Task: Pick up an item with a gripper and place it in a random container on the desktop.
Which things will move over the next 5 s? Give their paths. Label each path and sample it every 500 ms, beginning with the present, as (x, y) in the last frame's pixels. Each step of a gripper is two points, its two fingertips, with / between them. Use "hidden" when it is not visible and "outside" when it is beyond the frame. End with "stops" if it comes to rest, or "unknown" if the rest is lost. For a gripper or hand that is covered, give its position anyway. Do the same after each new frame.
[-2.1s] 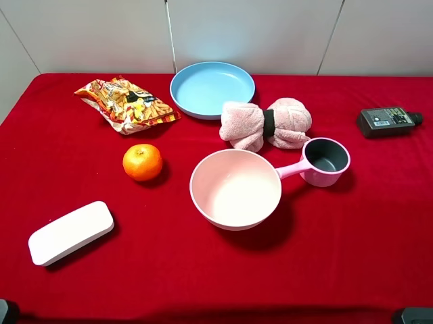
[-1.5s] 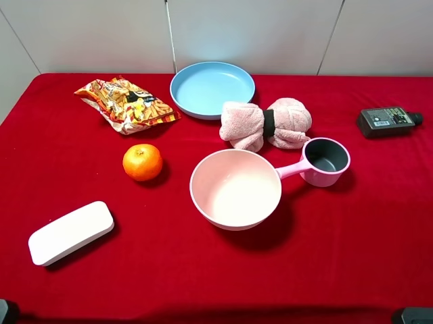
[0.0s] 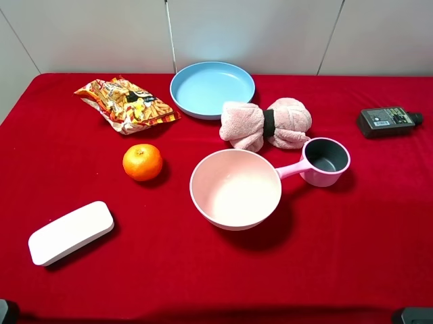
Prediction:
black robot gripper: outside outside outside (396, 25)/(432, 61) (378, 55)/(419, 90) (375, 74)/(412, 109) (372, 91)/(405, 125) (369, 102)/(400, 134) (368, 110)/(397, 140) (371, 109)/(398, 138) (373, 111)/(396, 135)

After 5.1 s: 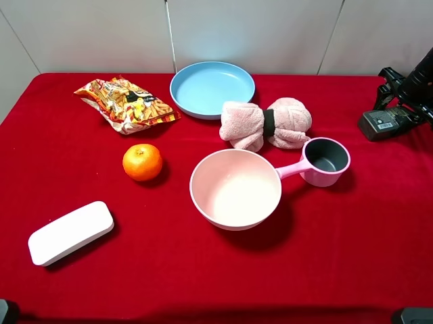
dark rectangular bottle: (388, 123) (389, 125) (397, 115) (399, 104) (375, 95) (344, 67) (312, 62) (280, 58) (253, 64) (230, 72) (218, 79)
black robot gripper: (374, 112)/(395, 134) (375, 114)/(395, 136) (383, 105)/(405, 128) (384, 94)/(412, 115) (360, 86)/(388, 106) (327, 62)/(358, 79) (295, 58)/(325, 74) (262, 54)/(293, 71) (237, 60)/(266, 75) (214, 68)/(241, 82) (203, 75)/(229, 86)

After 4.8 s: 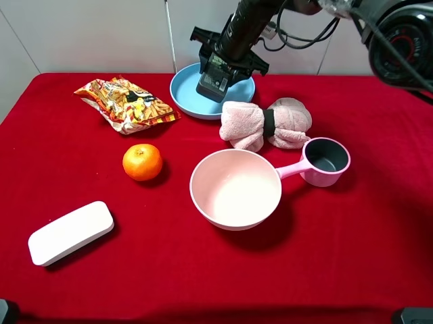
dark rectangular bottle: (217, 77) (219, 81) (220, 86) (220, 91) stops
black robot gripper: (202, 73)/(228, 85) (203, 77)/(231, 88) (205, 82)/(233, 91) (199, 81)/(237, 92) (198, 82)/(238, 93) (210, 78)/(253, 85) (221, 61)/(269, 65) (235, 34)/(289, 35) (270, 27)/(332, 22) (329, 32)/(401, 20) (419, 86)/(432, 71)

